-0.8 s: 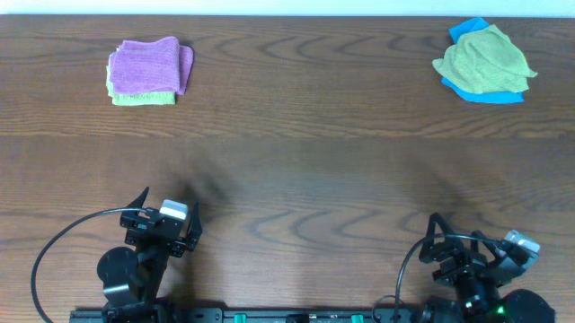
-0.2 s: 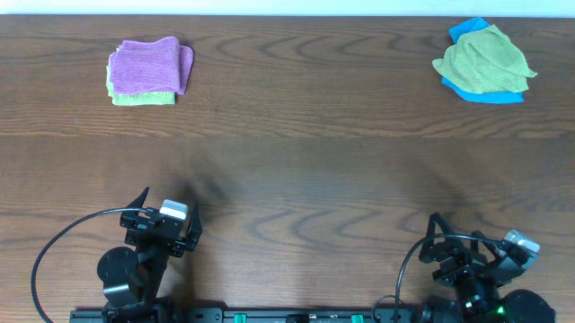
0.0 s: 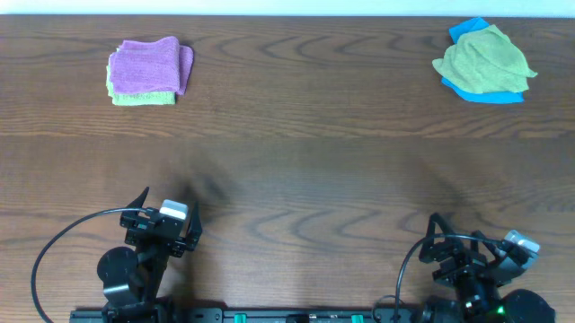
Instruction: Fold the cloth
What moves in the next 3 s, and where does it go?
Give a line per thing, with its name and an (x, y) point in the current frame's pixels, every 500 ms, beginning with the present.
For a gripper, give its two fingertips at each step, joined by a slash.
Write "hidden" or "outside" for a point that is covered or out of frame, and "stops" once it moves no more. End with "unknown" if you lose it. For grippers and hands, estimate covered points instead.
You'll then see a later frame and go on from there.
robot's right gripper: (430, 215)/(467, 232) (437, 215)/(476, 235) (441, 209)/(481, 233) (426, 217)/(473, 229) (406, 220)/(453, 220) stops

